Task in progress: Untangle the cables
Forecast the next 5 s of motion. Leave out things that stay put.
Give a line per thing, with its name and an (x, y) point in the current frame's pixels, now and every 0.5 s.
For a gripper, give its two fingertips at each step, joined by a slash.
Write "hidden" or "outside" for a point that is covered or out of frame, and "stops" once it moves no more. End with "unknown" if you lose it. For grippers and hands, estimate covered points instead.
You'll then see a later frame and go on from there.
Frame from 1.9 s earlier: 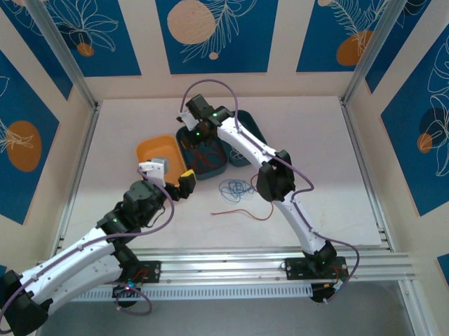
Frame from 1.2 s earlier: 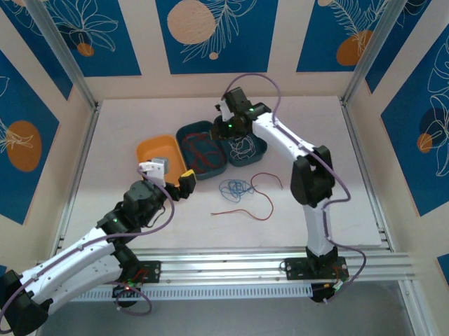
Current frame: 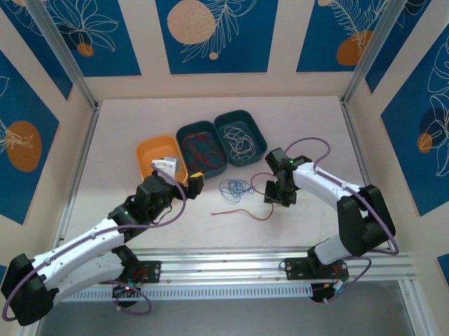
red cable: (255, 200) (255, 200) (255, 200) (255, 196) (256, 189) (251, 178) (241, 168) (230, 157) (219, 146) (209, 140) (203, 142)
robot's left gripper: (174, 168)/(199, 173) (174, 168)/(199, 173) (175, 167)/(199, 172) (175, 167)/(199, 172) (175, 167)/(199, 172) (175, 167)/(199, 172) (173, 166)/(197, 171) (165, 166)/(190, 169) (164, 167)/(189, 170) stops
robot's right gripper: (271, 202)/(279, 204) (268, 202)/(275, 203) (272, 203)/(275, 203) (276, 201)/(277, 202) (277, 191)/(278, 191) (273, 180)/(273, 180) (266, 167)/(267, 167) (266, 150)/(266, 150) (244, 124)/(245, 124) (221, 123)/(221, 123) (216, 134)/(216, 133)

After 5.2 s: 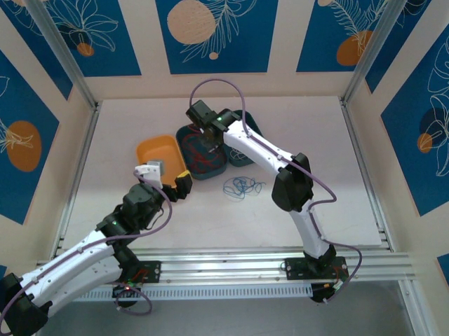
blue cable: (240, 187) (240, 187) (240, 187) (240, 187) (240, 187) (240, 187) (240, 187) (241, 187) (242, 187) (248, 189) (250, 189)
robot's left gripper: (161, 169)/(186, 171) (161, 169)/(186, 172) (161, 170)/(186, 172) (161, 170)/(186, 172) (163, 171)/(188, 173) (190, 174)/(213, 179) (212, 183)/(234, 189) (213, 183)/(235, 188) (215, 183)/(236, 188) (225, 184)/(241, 191) (232, 187)/(244, 193)
robot's right gripper: (215, 140)/(216, 139) (214, 151)/(214, 151) (213, 156)/(215, 155) (210, 152)/(217, 147) (233, 150)/(248, 147) (259, 172)/(273, 175) (253, 181)/(263, 183) (252, 184)/(258, 185) (256, 181)/(257, 181) (264, 178)/(264, 178) (268, 178)/(269, 178)

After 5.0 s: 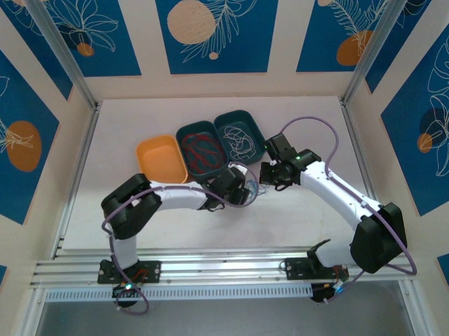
blue cable: (251, 188) (257, 188) (270, 185) (282, 183) (274, 169) (271, 161) (263, 155) (260, 153) (260, 155) (240, 184) (236, 186)
blue cable: (250, 189) (254, 190) (270, 190) (285, 190) (283, 192) (282, 192) (268, 197) (261, 199) (229, 190) (242, 201) (243, 201)
robot's left gripper: (231, 187)/(244, 193) (238, 189)/(241, 191) (229, 194)/(229, 194) (222, 191)/(228, 194) (227, 180)/(244, 188) (229, 174)/(247, 187) (243, 161)/(259, 176) (251, 167)/(252, 167) (227, 154)/(227, 154) (229, 157)/(229, 157) (234, 159)/(234, 159)
robot's right gripper: (268, 178)/(269, 178) (275, 176)/(275, 176) (295, 171)/(295, 171) (299, 166)/(299, 166) (283, 153)/(284, 153) (278, 142)/(278, 142) (273, 138)/(274, 138) (275, 135)/(275, 135) (310, 139)/(310, 139) (307, 151)/(316, 155) (279, 173)/(288, 176)

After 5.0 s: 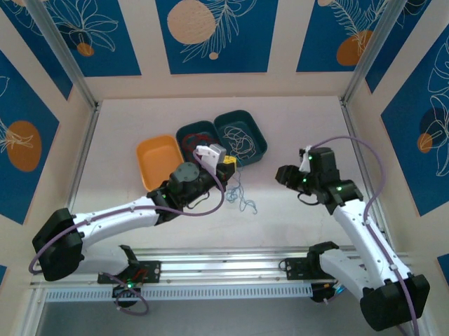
blue cable: (236, 186) (239, 181) (239, 182) (237, 181) (239, 179) (240, 177) (231, 172) (215, 165) (199, 162) (181, 161) (167, 161)
blue cable: (243, 201) (241, 197) (240, 194) (236, 193) (236, 191) (236, 189) (245, 185) (258, 180) (267, 178) (273, 178) (277, 177)
robot's left gripper: (234, 159)/(234, 159) (236, 152)/(236, 152) (237, 151)/(237, 151) (238, 150)/(239, 151) (239, 148)/(239, 149) (239, 147)/(239, 147) (240, 145)/(240, 145) (215, 135)/(215, 135) (180, 131)/(180, 131) (157, 130)/(157, 130) (147, 137)/(147, 137)
robot's right gripper: (279, 174)/(287, 177) (263, 193)/(273, 194) (255, 190)/(265, 189) (245, 192)/(254, 190) (243, 194)/(253, 192) (240, 198)/(251, 195) (241, 193)/(245, 192) (251, 186)/(252, 186) (270, 188)/(271, 188) stops

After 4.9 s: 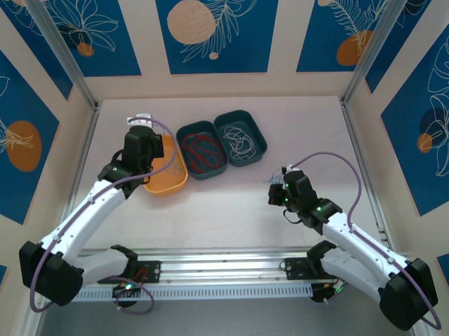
blue cable: (277, 178) (275, 173) (273, 168) (266, 163) (254, 162) (243, 165) (240, 167) (240, 165) (236, 163) (233, 161) (235, 160)
robot's left gripper: (148, 134)/(148, 134) (150, 147)/(150, 147) (153, 152)/(163, 152) (171, 155)/(185, 153) (198, 158)/(211, 162) (222, 150)/(231, 160) (232, 161)/(236, 167) (235, 163)/(235, 163) (227, 158)/(227, 158) stops
robot's right gripper: (273, 188)/(274, 188) (271, 184)/(272, 184) (269, 179)/(269, 179) (264, 176)/(265, 176) (252, 171)/(252, 171) (240, 179)/(240, 179) (235, 182)/(235, 182) (237, 181)/(237, 181) (254, 170)/(258, 170) (242, 173)/(247, 169) (236, 169)/(239, 168)

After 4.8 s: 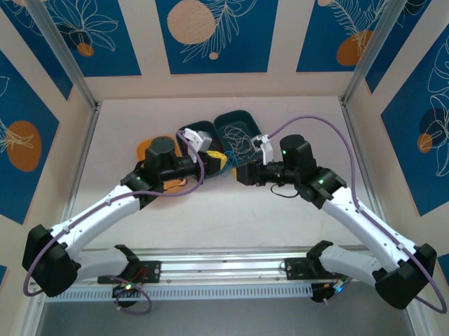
blue cable: (231, 160) (240, 158) (250, 157) (260, 155) (238, 147) (206, 138) (177, 139) (170, 149) (163, 160) (161, 165) (161, 165)
robot's left gripper: (226, 159)/(226, 159) (222, 160)/(222, 160) (201, 156)/(201, 156) (203, 157)/(214, 166) (212, 153)/(229, 171) (146, 154)/(173, 160) (112, 171)/(142, 169) (105, 177)/(135, 173) (104, 177)/(135, 173) (111, 174)/(142, 170) (123, 170)/(154, 168)
robot's right gripper: (233, 171)/(240, 168) (251, 160)/(252, 160) (283, 159)/(283, 159) (269, 151)/(269, 151) (252, 144)/(252, 144) (212, 129)/(212, 129) (171, 129)/(171, 129) (163, 133)/(164, 133) (162, 142)/(164, 142) (172, 155)/(179, 153) (209, 149)/(224, 147)

